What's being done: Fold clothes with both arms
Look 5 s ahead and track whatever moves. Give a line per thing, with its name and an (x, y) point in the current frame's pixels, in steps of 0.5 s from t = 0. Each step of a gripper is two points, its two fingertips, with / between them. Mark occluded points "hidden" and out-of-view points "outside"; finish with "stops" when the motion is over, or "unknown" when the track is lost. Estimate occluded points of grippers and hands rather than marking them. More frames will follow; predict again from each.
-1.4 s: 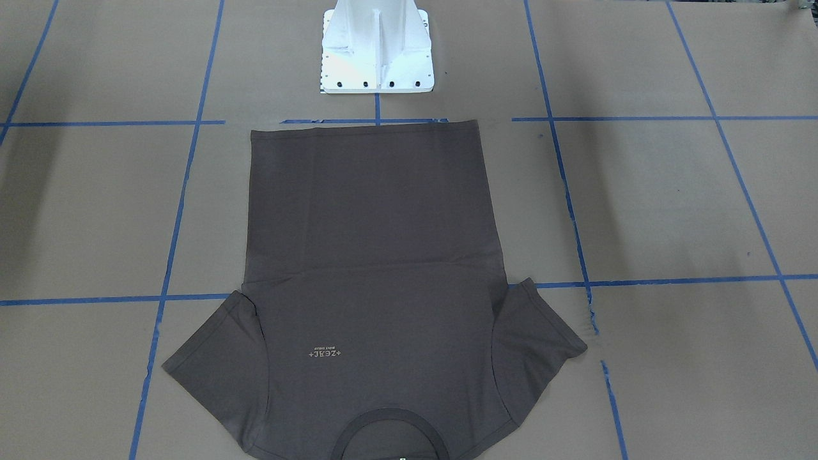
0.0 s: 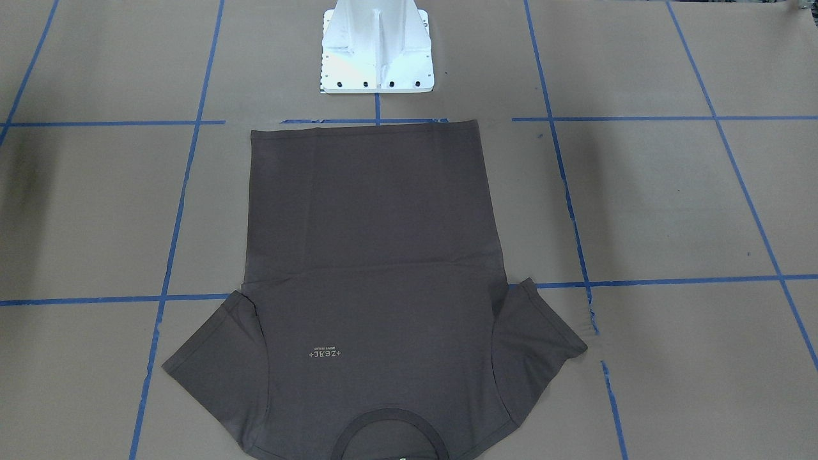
robot's right gripper: outside outside (150, 362)/(106, 366) (184, 361)/(149, 364) (187, 362)/(155, 364) (189, 366)/(160, 367) (182, 368)/(163, 369) (180, 372)/(179, 372) (236, 366)/(235, 366) (293, 354)/(292, 354) (307, 356)/(306, 356)

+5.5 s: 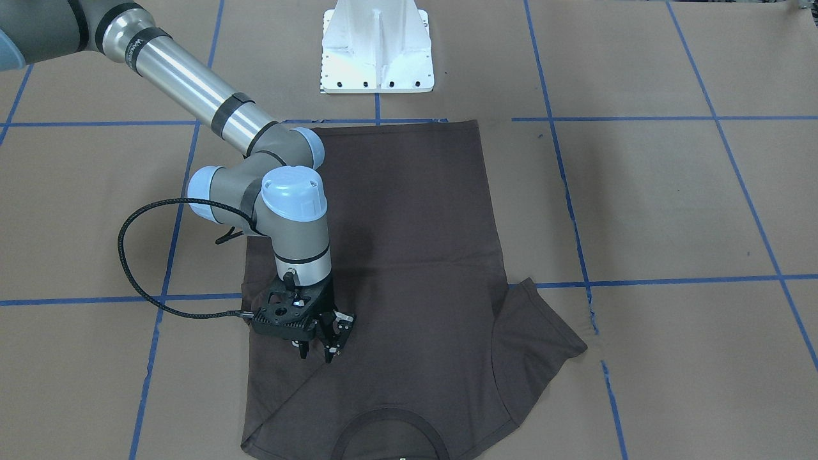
robot's left gripper: outside outside (749, 302)/(694, 283) (664, 335)/(628, 330) (620, 350)/(592, 348) (597, 348)/(574, 347) (594, 346)/(573, 345) (591, 345)/(571, 344) (578, 344)/(574, 343) (569, 342)/(568, 342) (539, 332)/(539, 332)
robot's right gripper: (327, 359)/(308, 356) (328, 357)/(276, 352) (210, 352)/(149, 358) (105, 347)/(39, 361) (96, 343)/(30, 359) stops

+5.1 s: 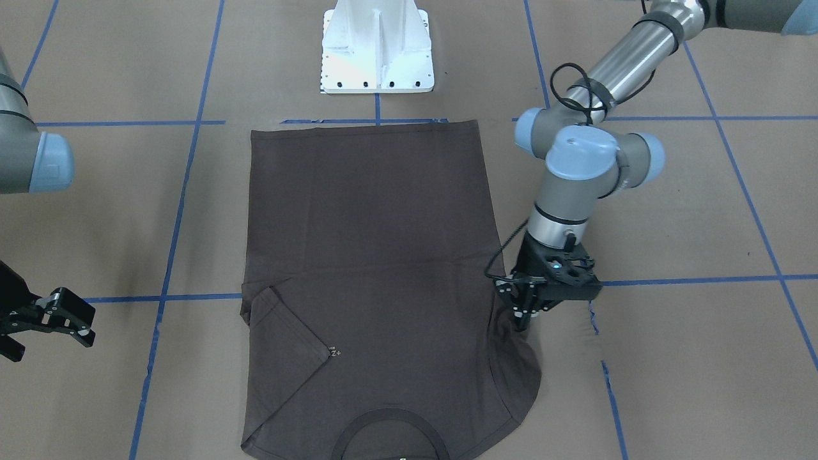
robot's left gripper: (525, 327)/(525, 327) (459, 324)/(458, 325) (467, 327)/(445, 328) (490, 276)/(441, 267) (481, 198)/(439, 188) (486, 147)/(451, 143) (484, 137)/(459, 135) (482, 133)/(459, 132) (476, 129)/(460, 128) (467, 127)/(466, 127) (466, 126)/(465, 126)
robot's right gripper: (90, 341)/(25, 355) (91, 342)/(25, 356) (99, 340)/(35, 352) (198, 271)/(145, 277) (254, 164)/(211, 168) (264, 137)/(223, 140) (264, 136)/(223, 139) (265, 135)/(224, 139) (265, 135)/(224, 139) (265, 136)/(224, 139) (270, 139)/(231, 141)

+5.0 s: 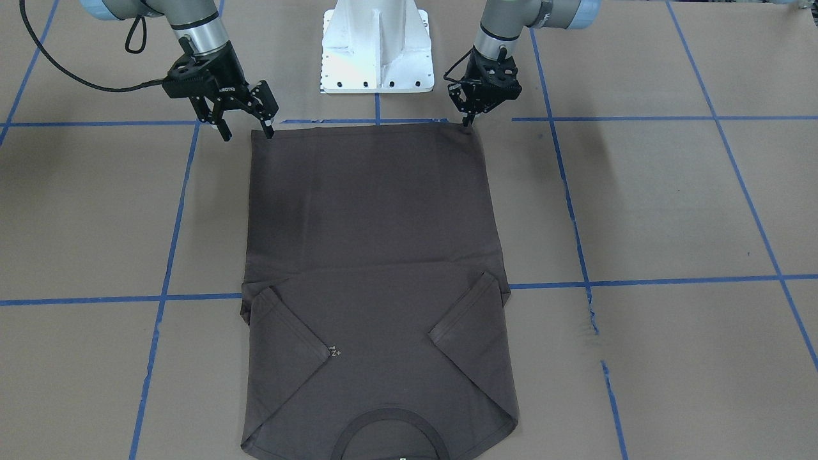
dark brown T-shirt: (376, 296) (376, 296) (376, 296) (376, 296) (376, 296) (376, 296) (375, 274) (373, 219) (375, 241) (376, 266) (378, 284)
robot's left gripper: (466, 127)/(465, 126) (464, 128)/(463, 127) (465, 129)/(464, 129) (466, 130)/(465, 130) (466, 130)/(465, 130) (466, 130)/(465, 130) (466, 98)/(465, 98) (465, 34)/(463, 34) (481, 92)/(480, 91) (508, 189)/(506, 188) (516, 274)/(515, 274)
robot's right gripper: (270, 138)/(230, 141) (273, 141)/(244, 142) (268, 140)/(242, 140) (266, 137)/(242, 137) (266, 137)/(246, 137) (258, 138)/(258, 138) (258, 108)/(257, 108) (250, 44)/(249, 44) (251, 82)/(250, 82) (223, 170)/(222, 169) (237, 277)/(236, 277)

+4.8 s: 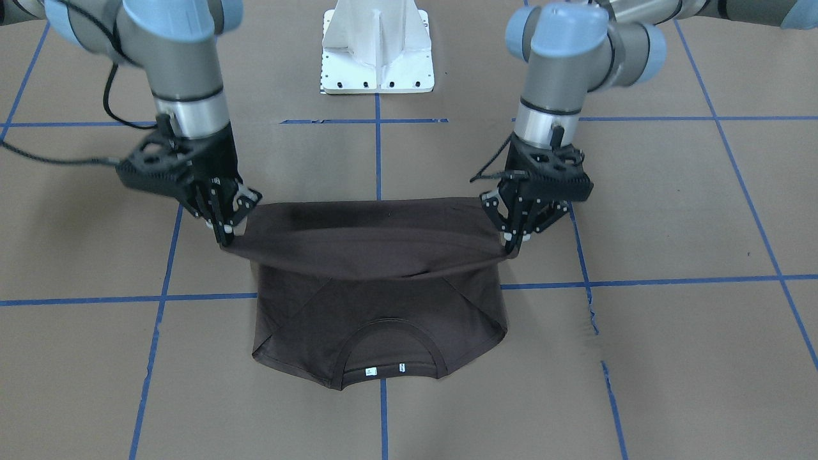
dark brown T-shirt: (377, 284) (379, 285) (380, 287) (381, 287) (382, 287) (383, 288) (384, 289) (390, 294) (418, 318) (443, 339) (454, 345)
robot's left gripper: (512, 250)/(510, 250) (520, 309)/(519, 309) (525, 328)/(524, 328) (530, 303)/(504, 300) (521, 235)/(479, 228) (502, 218)/(478, 215) (494, 216)/(483, 215) (496, 220)/(494, 220) (555, 283)/(554, 283) (579, 384)/(577, 384) (608, 397)/(582, 393)
robot's right gripper: (228, 242)/(227, 242) (244, 328)/(243, 328) (238, 343)/(236, 343) (268, 334)/(230, 328) (272, 327)/(221, 320) (271, 327)/(220, 319) (271, 326)/(220, 319) (271, 327)/(220, 319) (269, 327)/(219, 319) (276, 323)/(225, 316) (307, 306)/(256, 301)

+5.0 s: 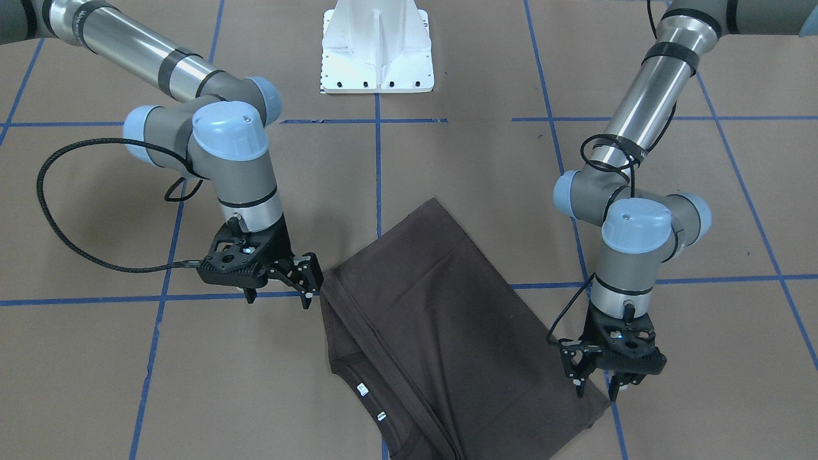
dark brown T-shirt: (454, 345) (454, 345) (454, 345) (454, 345) (452, 345) (450, 344) (436, 330) (401, 283) (383, 260) (376, 254) (372, 249)
robot's left gripper: (608, 398)/(583, 395) (620, 375)/(567, 364) (621, 372)/(567, 361) (621, 371)/(568, 361) (623, 370)/(570, 361) (623, 370)/(571, 360) (623, 370)/(570, 360) (620, 370)/(567, 360) (614, 368)/(561, 357) (613, 363)/(560, 351) (610, 360)/(557, 348)
robot's right gripper: (304, 306)/(254, 301) (352, 312)/(310, 306) (354, 323)/(324, 320) (347, 332)/(321, 330) (344, 334)/(324, 332) (341, 330)/(340, 330) (340, 275)/(339, 275) (336, 198)/(336, 198) (308, 174)/(307, 174) (317, 162)/(292, 165) (339, 138)/(297, 144)

